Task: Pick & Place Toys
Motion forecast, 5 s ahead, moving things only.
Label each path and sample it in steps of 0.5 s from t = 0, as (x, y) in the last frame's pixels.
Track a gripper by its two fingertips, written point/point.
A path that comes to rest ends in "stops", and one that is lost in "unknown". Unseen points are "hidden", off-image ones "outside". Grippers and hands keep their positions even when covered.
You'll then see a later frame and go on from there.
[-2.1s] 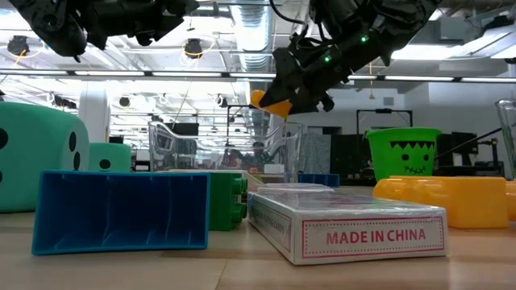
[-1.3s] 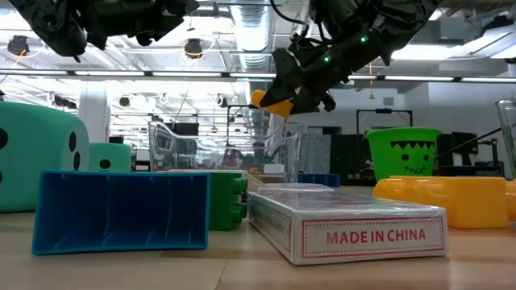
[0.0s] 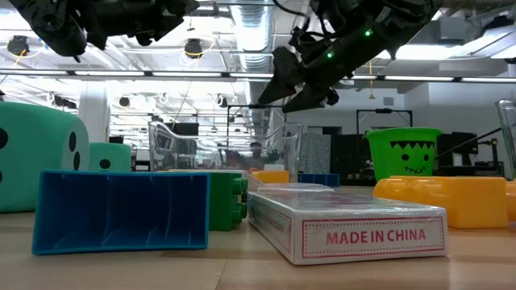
small orange letter cube: hidden hidden hidden hidden hidden hidden hidden hidden hidden (493, 184) (409, 147)
robot's right gripper: (261, 101)/(283, 109) (281, 91)/(298, 100) (345, 85)/(364, 117) (379, 104)/(399, 121) (420, 129)/(433, 139) (452, 158)/(465, 161) (464, 170)/(477, 172) (471, 176)/(483, 176) (483, 186)/(492, 187) (480, 186)/(482, 187) (415, 150)/(420, 151)

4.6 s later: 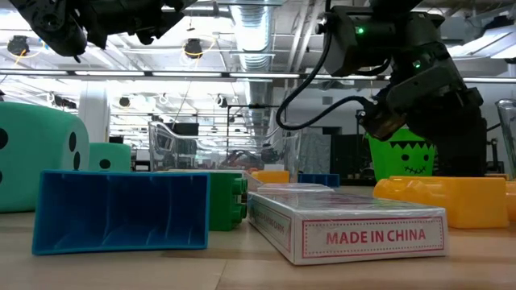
small orange letter cube: (493, 184) (388, 137) (302, 106) (269, 108) (269, 120) (270, 122) (265, 145) (256, 175) stops
robot's right gripper: (477, 187)/(479, 187) (392, 138)/(397, 139) (291, 87)/(295, 91) (268, 111)/(272, 114) (269, 113)/(274, 116) (269, 113)/(274, 116) (266, 110)/(277, 118) (278, 109)/(288, 117) (302, 120)/(312, 125) (304, 109)/(314, 113) (347, 115)/(358, 113)

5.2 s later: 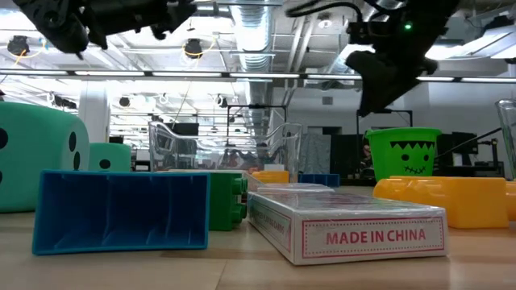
robot's left gripper: (199, 5)/outside (193, 43)/(214, 45) (149, 105)/(163, 105) (133, 120)/(139, 118) (107, 128)/(115, 128) (104, 131)/(101, 127) (101, 141)/(100, 139) (103, 146)/(103, 146) (106, 147)/(106, 146) (105, 151)/(106, 151) (102, 159)/(103, 159)
robot's right gripper: (364, 114)/(375, 111) (388, 104)/(398, 99) (390, 82)/(399, 81) (393, 83)/(402, 80) (397, 89)/(407, 87) (395, 83)/(404, 82) stops

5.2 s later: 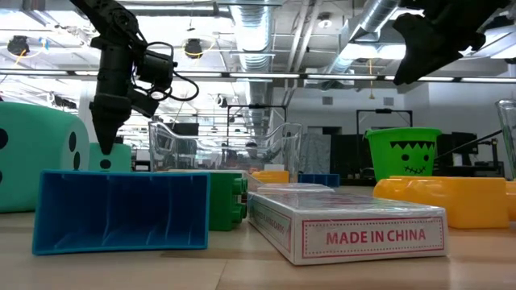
teal foam die: (109, 164) (112, 163) (114, 158) (127, 137) (175, 96) (237, 50) (276, 37) (300, 11) (309, 0) hidden (310, 0)
robot's left gripper: (102, 159)/(104, 159) (105, 159)/(106, 159) (108, 145)/(110, 144) (109, 132)/(113, 134) (164, 82)/(178, 81) (229, 59)/(232, 39) (267, 60)/(268, 33) (293, 24)/outside (299, 6)/outside outside outside
robot's right gripper: (396, 83)/(405, 82) (396, 83)/(405, 82) (395, 83)/(404, 82) (394, 81)/(403, 79) (393, 81)/(401, 78) (386, 87)/(391, 81) (375, 2)/(387, 2) (353, 12)/outside outside outside outside

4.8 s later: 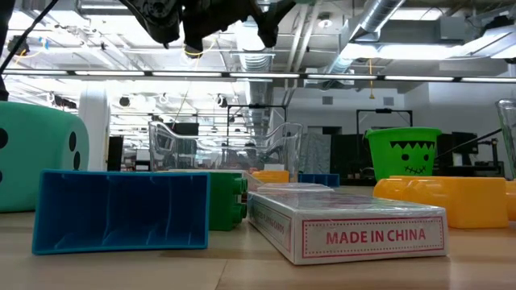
teal foam die: (310, 0) hidden hidden hidden (311, 0) (334, 0) (377, 0) (476, 3) hidden hidden hidden
robot's left gripper: outside outside outside outside outside (288, 33)/outside (274, 27)/outside (274, 32)/(266, 3) (274, 26)/outside (277, 18)/outside (278, 15)/outside

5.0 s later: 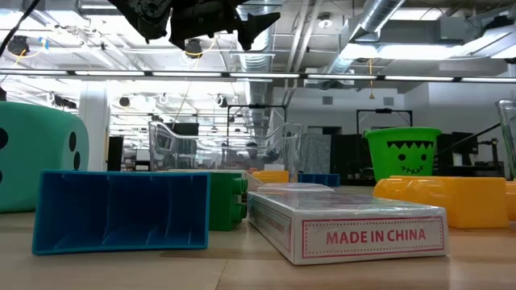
robot's left gripper: (278, 15)/outside (278, 15)/outside (279, 16)/outside (279, 18)/outside (279, 18)/outside (278, 16)/outside (279, 16)/outside (278, 16)/outside (278, 22)/outside (237, 29)/(228, 2) (162, 17)/outside

